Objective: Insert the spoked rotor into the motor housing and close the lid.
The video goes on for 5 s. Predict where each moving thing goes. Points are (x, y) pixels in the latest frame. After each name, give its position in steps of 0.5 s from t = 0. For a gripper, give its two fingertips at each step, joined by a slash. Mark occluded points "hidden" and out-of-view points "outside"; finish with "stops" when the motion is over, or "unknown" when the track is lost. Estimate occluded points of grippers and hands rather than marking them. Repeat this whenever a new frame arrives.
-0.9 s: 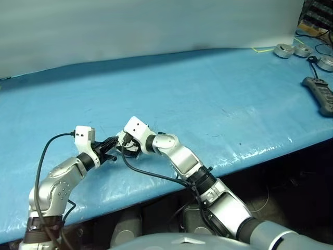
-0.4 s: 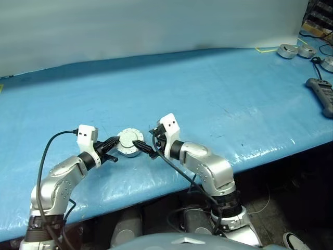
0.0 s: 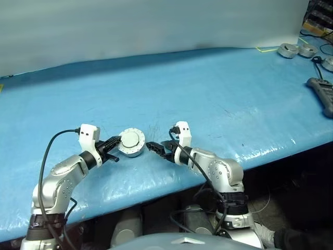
round silver motor housing with lid: (131, 142) (131, 142) (131, 142) (129, 142) (128, 141) (128, 142) (128, 142) (137, 131) (142, 122) (123, 126) (118, 128)
left gripper: (121, 136)/(120, 140) (121, 136)/(120, 140) (121, 136)/(120, 140) (120, 135)/(119, 139) (119, 134)/(118, 138) (119, 134)/(118, 138) (119, 133)/(118, 137) (113, 122)/(110, 131) (116, 124)/(119, 135) (119, 123)/(124, 139) (118, 122)/(121, 138)
right gripper: (146, 144)/(161, 142) (134, 137)/(142, 145) (137, 142)/(142, 148) (137, 141)/(142, 147) (137, 140)/(141, 146) (136, 140)/(141, 147) (136, 141)/(140, 147) (146, 131)/(149, 138) (150, 122)/(153, 130) (133, 126)/(137, 133) (129, 130)/(134, 138)

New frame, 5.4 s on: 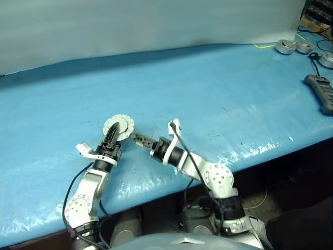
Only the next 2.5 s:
round silver motor housing with lid: (119, 129) (116, 116) (113, 104) (107, 103) (108, 105) (111, 105)
left gripper: (118, 122)/(120, 135) (115, 110)/(117, 121) (113, 97)/(114, 107) (107, 100)/(106, 108) (116, 128)/(104, 130) (126, 146)/(107, 142)
right gripper: (131, 135)/(136, 142) (139, 141)/(149, 140) (148, 147)/(163, 138) (150, 152)/(168, 139) stops

